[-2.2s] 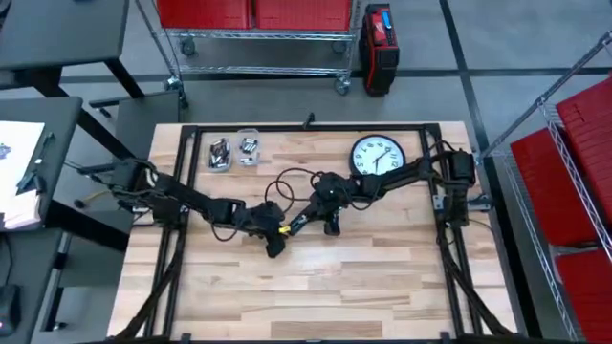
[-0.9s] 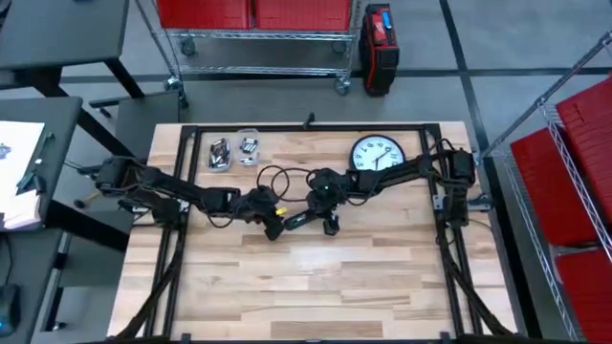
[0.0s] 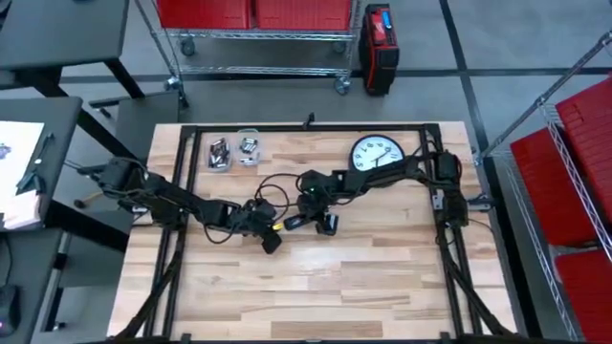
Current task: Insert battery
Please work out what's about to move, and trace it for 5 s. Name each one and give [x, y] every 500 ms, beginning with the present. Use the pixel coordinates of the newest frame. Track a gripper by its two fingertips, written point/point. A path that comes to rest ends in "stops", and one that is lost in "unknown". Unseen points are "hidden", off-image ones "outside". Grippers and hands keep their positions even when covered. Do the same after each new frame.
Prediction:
left gripper: [284, 232]/[280, 223] [290, 230]/[286, 221] [290, 230]/[286, 221] [292, 229]/[288, 220] [292, 229]/[288, 220] [292, 229]/[288, 220] [292, 229]/[288, 220] [292, 230]/[288, 221] [292, 230]/[288, 221] [286, 210]/[283, 201] [278, 186]/[275, 177]
right gripper: [301, 220]/[299, 217] [302, 221]/[300, 218] [299, 220]/[297, 217] [308, 203]/[306, 200] [307, 211]/[305, 208] [306, 216]/[304, 213] [305, 219]/[303, 216] [303, 221]/[301, 218] [303, 221]/[301, 218] [311, 178]/[309, 175] [319, 140]/[318, 137]

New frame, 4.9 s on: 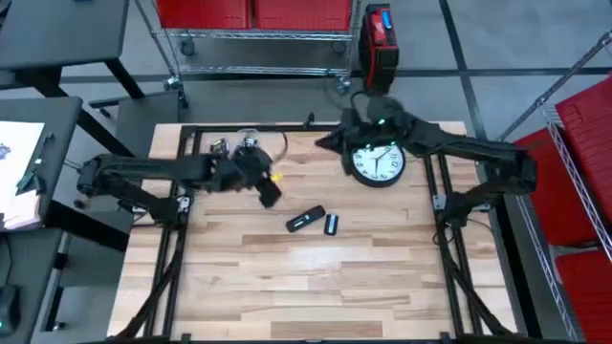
small battery: [250, 146] hidden hidden hidden hidden hidden hidden hidden hidden [275, 140] hidden
left gripper: [281, 194]/[278, 185] [265, 153]/[263, 145] [259, 143]/[257, 136] [258, 147]/[256, 140] [254, 149]/[252, 143] [252, 149]/[251, 144] [251, 148]/[250, 144] [259, 146]/[259, 142] [268, 144]/[267, 140] [276, 141]/[276, 138] [287, 167]/[287, 163]
right gripper: [317, 144]/[316, 141] [330, 122]/[330, 119] [339, 114]/[339, 111] [342, 113]/[342, 110] [342, 114]/[342, 111] [342, 117]/[342, 114] [343, 120]/[343, 118] [344, 121]/[344, 118] [344, 122]/[344, 119] [344, 123]/[344, 120] [341, 149]/[341, 146]

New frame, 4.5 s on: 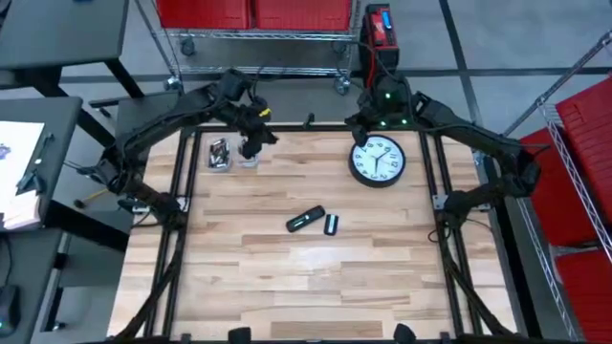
small battery: [275, 140] hidden hidden hidden hidden hidden hidden hidden hidden hidden [299, 223]
left gripper: [276, 141]/[276, 138] [287, 167]/[287, 163] [298, 192]/[297, 188] [304, 213]/[303, 209] [306, 222]/[304, 218] [303, 223]/[301, 219] [301, 224]/[299, 220] [300, 225]/[298, 221] [301, 225]/[298, 221] [300, 227]/[296, 221] [293, 233]/[288, 226]
right gripper: [344, 123]/[344, 120] [341, 149]/[341, 146] [338, 175]/[338, 173] [336, 194]/[336, 192] [336, 201]/[336, 198] [336, 202]/[336, 199] [336, 202]/[336, 199] [336, 202]/[336, 199] [336, 202]/[336, 199] [332, 204]/[332, 201] [320, 215]/[317, 210]

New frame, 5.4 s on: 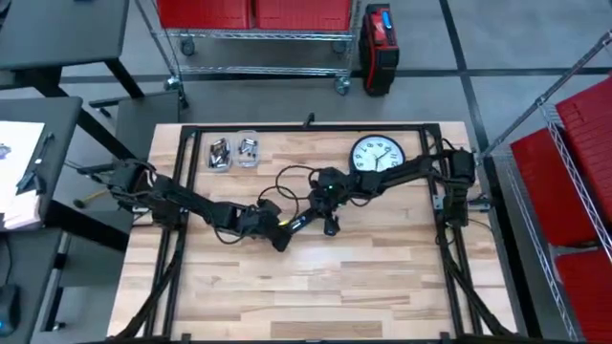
right gripper: [311, 219]/[305, 211] [310, 220]/[304, 212] [309, 221]/[303, 213] [307, 221]/[302, 214] [305, 224]/[300, 217] [302, 226]/[299, 221] [302, 225]/[299, 221] [302, 222]/[300, 219] [302, 211]/[300, 208] [302, 210]/[300, 207] [303, 217]/[301, 214]

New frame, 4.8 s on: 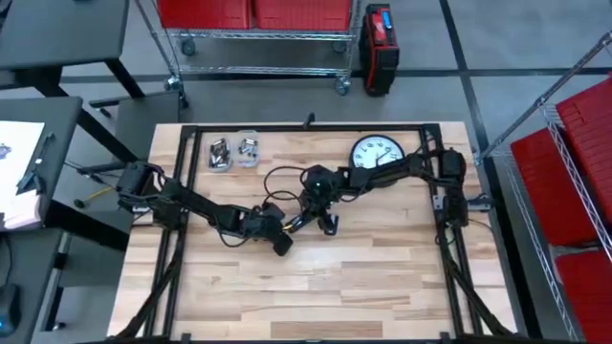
left gripper: [295, 231]/[290, 223] [295, 231]/[290, 223] [295, 231]/[290, 223] [295, 231]/[290, 223] [295, 231]/[290, 223] [295, 231]/[290, 223] [295, 231]/[290, 223] [290, 232]/[284, 223] [298, 211]/[295, 203] [319, 229]/[316, 221] [326, 235]/[322, 227]
right gripper: [303, 219]/[301, 216] [303, 215]/[301, 212] [302, 217]/[301, 214] [302, 219]/[300, 217] [301, 222]/[299, 219] [300, 222]/[298, 219] [299, 213]/[297, 210] [317, 164]/[316, 161] [352, 180]/[350, 177] [347, 202]/[343, 198] [342, 212]/[336, 208]

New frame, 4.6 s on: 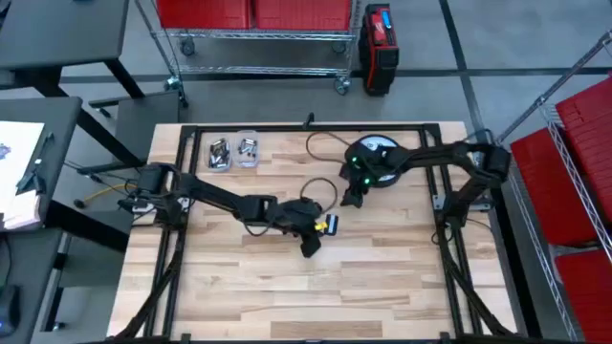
black battery cover: [331, 225] [331, 225] [331, 225] [330, 223] [326, 217] [321, 185] [319, 170] [318, 162] stops
left gripper: [324, 234]/[320, 226] [326, 235]/[322, 227] [328, 235]/[324, 229] [328, 235]/[325, 229] [326, 233]/[322, 226] [316, 201]/[314, 190] [319, 184]/[316, 170] [324, 174]/[319, 158] [323, 172]/[319, 159] [322, 169]/[319, 159] [321, 166]/[319, 160]
right gripper: [344, 206]/[339, 203] [341, 213]/[335, 209] [337, 219]/[331, 216] [334, 223]/[326, 219] [329, 216]/[323, 213] [322, 186]/[317, 181] [321, 172]/[317, 166] [321, 164]/[318, 158] stops

